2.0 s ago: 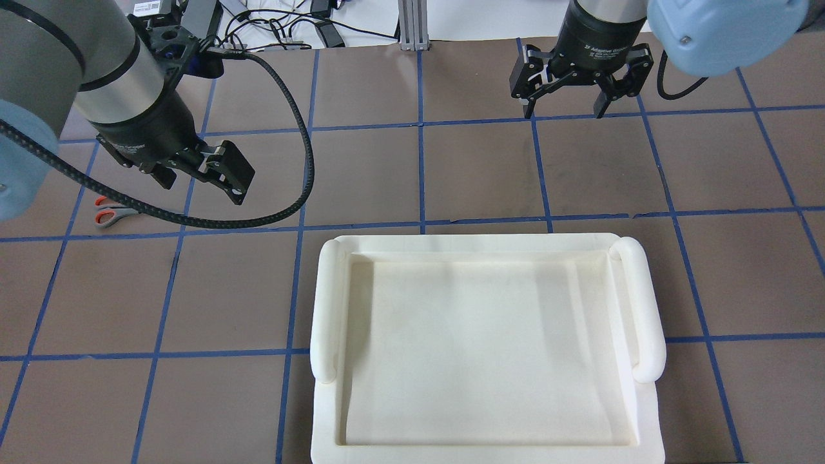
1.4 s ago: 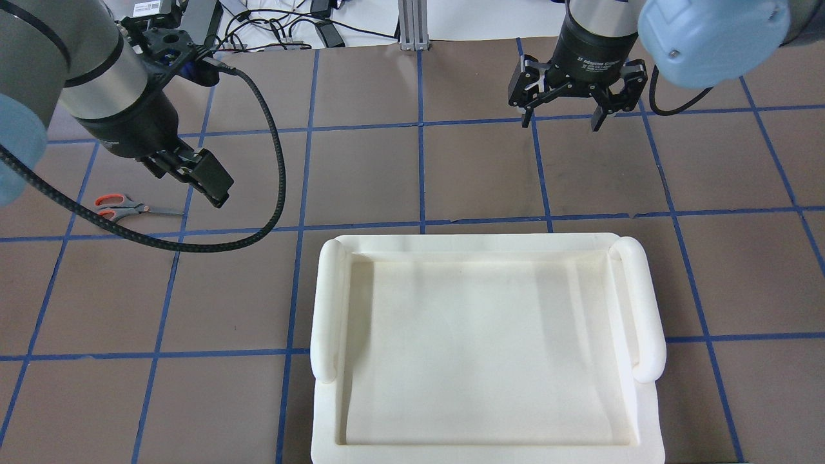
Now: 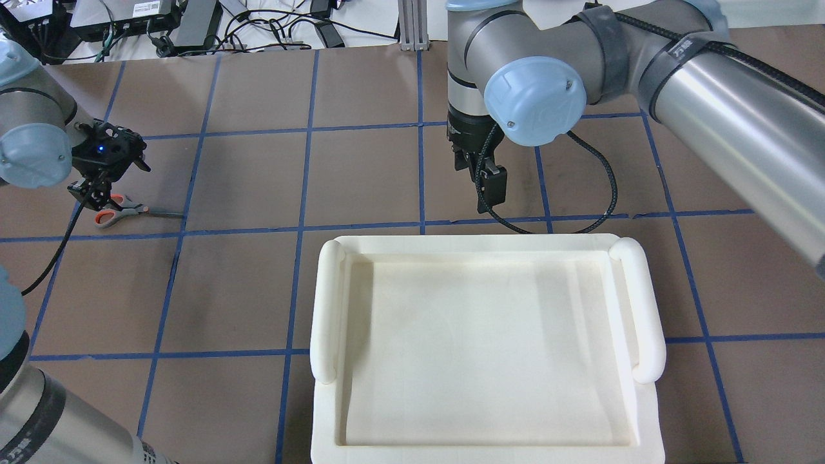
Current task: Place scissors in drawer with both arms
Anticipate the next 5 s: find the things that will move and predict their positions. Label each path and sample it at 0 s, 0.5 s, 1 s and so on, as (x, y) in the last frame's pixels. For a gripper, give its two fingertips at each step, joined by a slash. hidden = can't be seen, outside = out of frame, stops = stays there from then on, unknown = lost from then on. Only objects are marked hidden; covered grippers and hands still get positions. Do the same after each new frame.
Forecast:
orange-handled scissors: (134, 210) (134, 210) (134, 210) (134, 210) (134, 210) (134, 210) (133, 211) (133, 203) (134, 188) (135, 174) (155, 168)
robot's left gripper: (147, 176)/(122, 211) (143, 184)/(122, 219) (143, 188)/(125, 224) (141, 195)/(125, 232) (143, 198)/(128, 233) (144, 201)/(132, 230) (141, 205)/(135, 220) (138, 200)/(132, 215) (137, 183)/(131, 198) (141, 167)/(135, 183) (158, 156)/(152, 172)
robot's right gripper: (463, 173)/(483, 212) (457, 187)/(466, 226) (456, 200)/(462, 238) (459, 211)/(464, 248) (457, 218)/(461, 254) (455, 222)/(460, 257) (456, 230)/(460, 264) (453, 224)/(458, 259) (448, 210)/(456, 246) (444, 193)/(455, 230) (442, 183)/(454, 219)

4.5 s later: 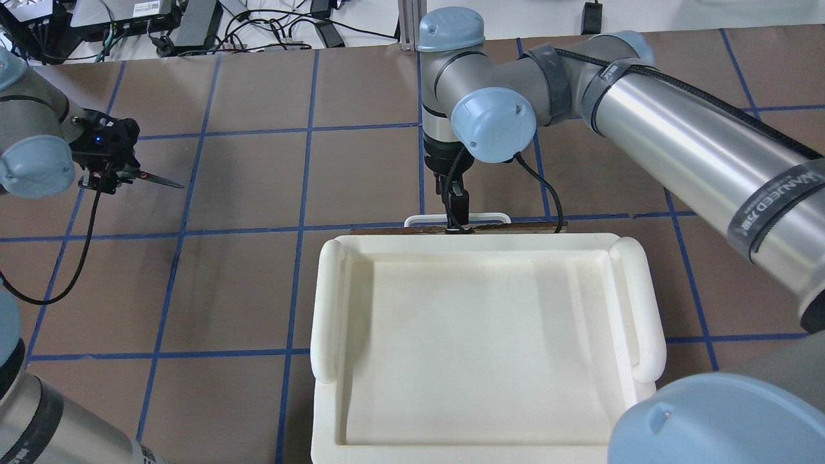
orange-handled scissors: (134, 174) (154, 168) (174, 162) (189, 158) (198, 157) (204, 157) (222, 161) (242, 165) (247, 166) (250, 167) (255, 167)
wooden drawer with white handle: (462, 289) (461, 278) (460, 267) (460, 257) (459, 248) (457, 239) (462, 230) stops
robot's left gripper: (141, 168)/(134, 184) (157, 156)/(151, 173) (184, 151)/(177, 168) (192, 157)/(185, 173) (199, 151)/(193, 168) (205, 150)/(199, 168) (222, 156)/(217, 174) (244, 161)/(240, 180) (248, 162)/(243, 181) stops
robot's right gripper: (445, 194)/(455, 230) (442, 183)/(454, 219) (441, 171)/(456, 207) (441, 162)/(456, 197) (438, 153)/(453, 188) (435, 146)/(450, 181) (444, 142)/(459, 176) (443, 138)/(459, 171) (442, 135)/(457, 169) (444, 128)/(459, 163) (446, 104)/(472, 141)

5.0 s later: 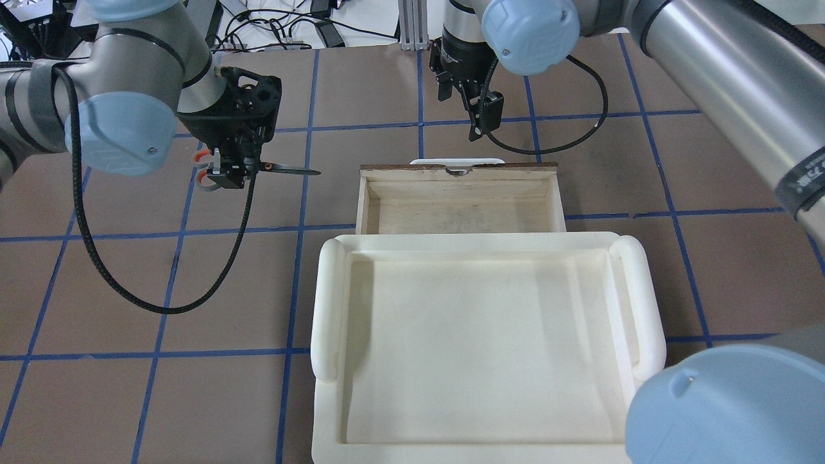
orange-handled scissors: (255, 168) (297, 170) (353, 182) (407, 194) (433, 204) (438, 213) (443, 220) (447, 226) (449, 229) (446, 235) (444, 238)
robot's left gripper: (256, 162)/(252, 181) (300, 163)/(299, 183) (356, 181)/(358, 201) (405, 185)/(406, 206) (428, 197)/(428, 217) (431, 207)/(431, 227) (439, 215)/(439, 235) (441, 224)/(441, 243) (442, 227)/(442, 246) (443, 233)/(443, 252) (445, 235)/(445, 254)
robot's right gripper: (448, 101)/(475, 138) (494, 67)/(546, 94) (556, 65)/(620, 77) (581, 67)/(650, 76) (579, 64)/(648, 70) (581, 65)/(651, 68) (584, 71)/(654, 74) (586, 72)/(656, 74) (590, 73)/(660, 75) (587, 80)/(657, 82) (585, 86)/(655, 88)

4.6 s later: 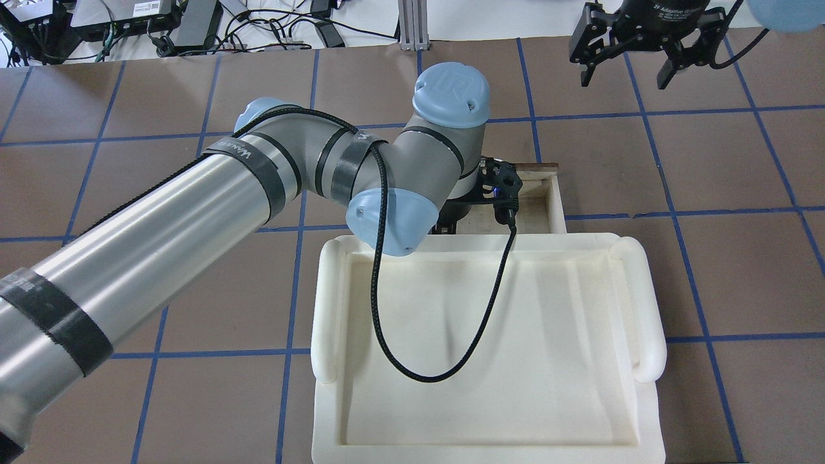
robot's left gripper: (444, 234)/(444, 253) (445, 235)/(445, 254) (451, 233)/(451, 258) (458, 219)/(458, 253) (448, 183)/(450, 220) (364, 131)/(373, 169) (260, 110)/(284, 143) (199, 124)/(258, 145) (171, 178)/(242, 178) (153, 177)/(223, 172) (170, 162)/(238, 152)
robot's right gripper: (587, 81)/(657, 83) (582, 87)/(651, 90) (575, 89)/(644, 92) (577, 92)/(646, 95) (577, 95)/(646, 98) (571, 105)/(640, 108) (570, 107)/(640, 110) (570, 110)/(640, 113) stops

